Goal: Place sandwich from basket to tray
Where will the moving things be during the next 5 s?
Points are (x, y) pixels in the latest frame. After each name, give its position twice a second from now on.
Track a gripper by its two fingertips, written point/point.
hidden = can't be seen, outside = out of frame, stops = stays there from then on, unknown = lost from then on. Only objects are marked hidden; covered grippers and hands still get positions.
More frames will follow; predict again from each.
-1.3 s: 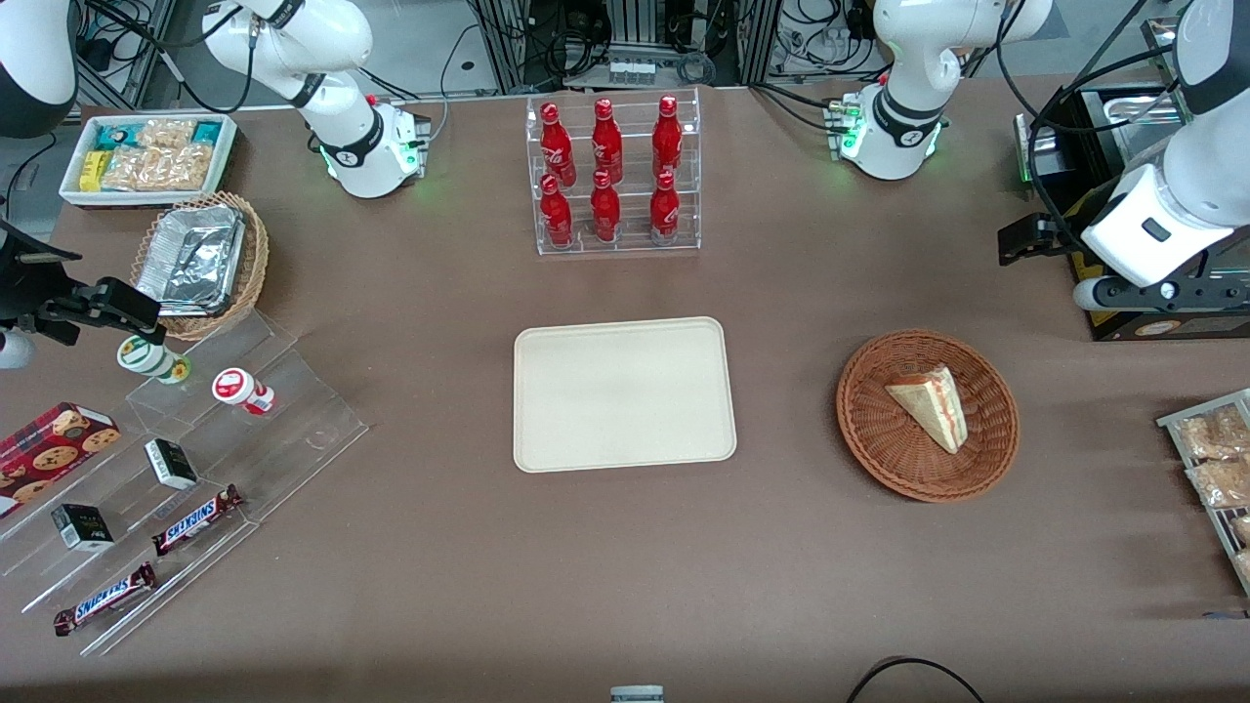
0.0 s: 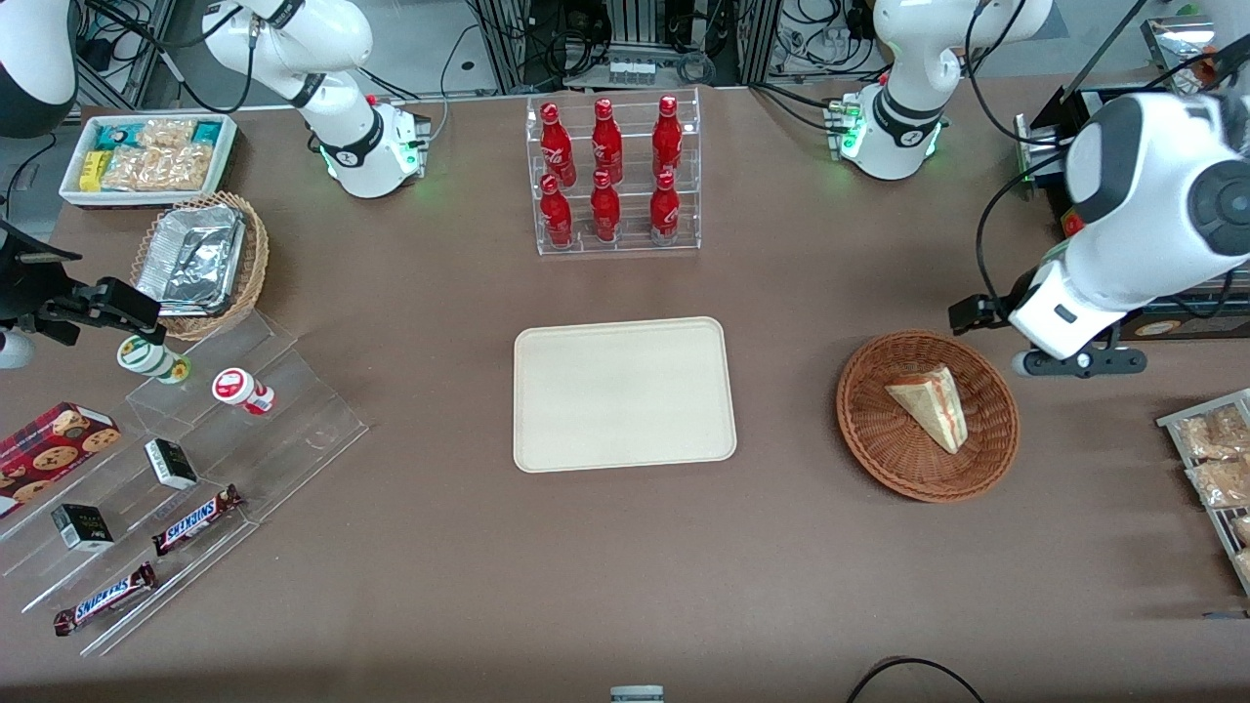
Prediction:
wrapped triangular sandwich: (932, 404) (932, 404) (932, 404) (932, 404) (932, 404) (932, 404) (932, 404) (933, 400) (917, 394) (861, 387) (770, 391)
gripper: (959, 328)/(1025, 326) (938, 361)/(998, 356) (936, 389)/(983, 363) (928, 396)/(971, 365) (923, 394)/(964, 363) (924, 404)/(962, 373) (921, 404)/(954, 376) (926, 391)/(939, 380) (926, 378)/(934, 374) (861, 369)/(870, 366) (771, 369)/(781, 368)

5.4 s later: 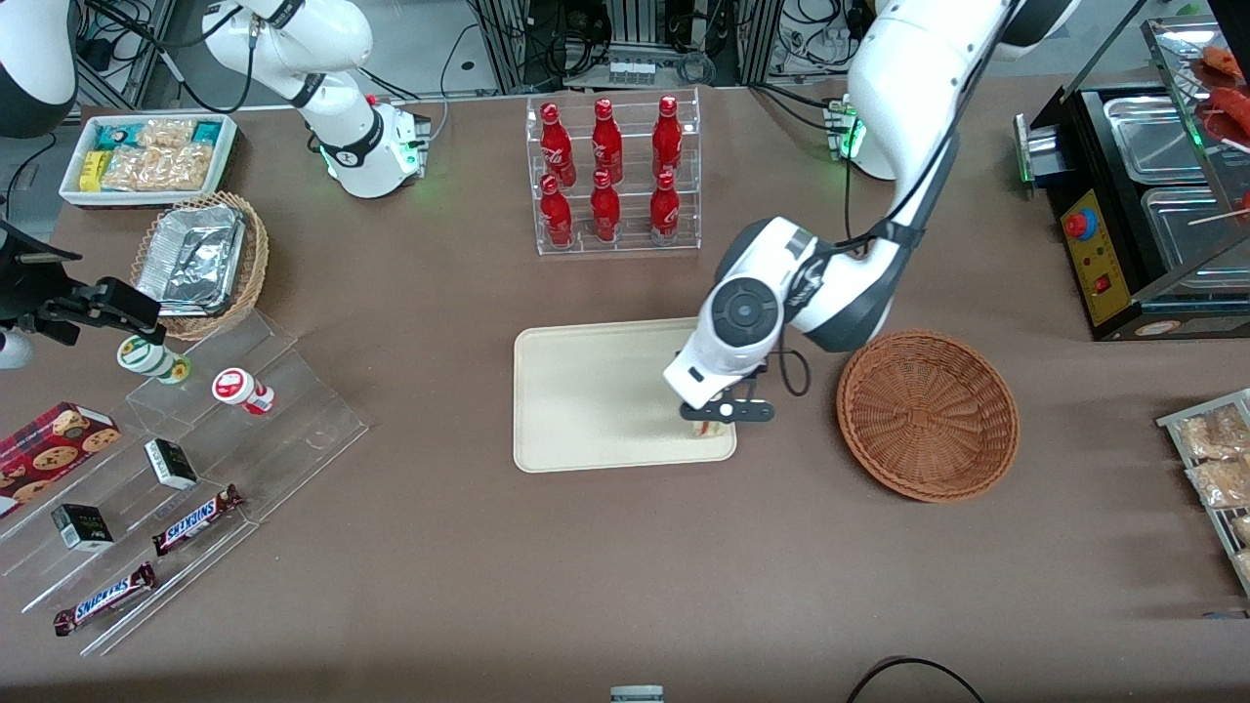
wrapped triangular sandwich: (703, 396) (668, 402) (636, 405) (630, 397) stops
gripper: (715, 373)/(724, 373) (659, 377)/(668, 377) (639, 386)/(647, 385) (629, 377)/(638, 376) (629, 375)/(637, 374) (622, 377)/(643, 373) (602, 378)/(653, 368) (610, 360)/(667, 349) (716, 371)/(778, 354) (825, 360)/(893, 356) (921, 320)/(993, 321)

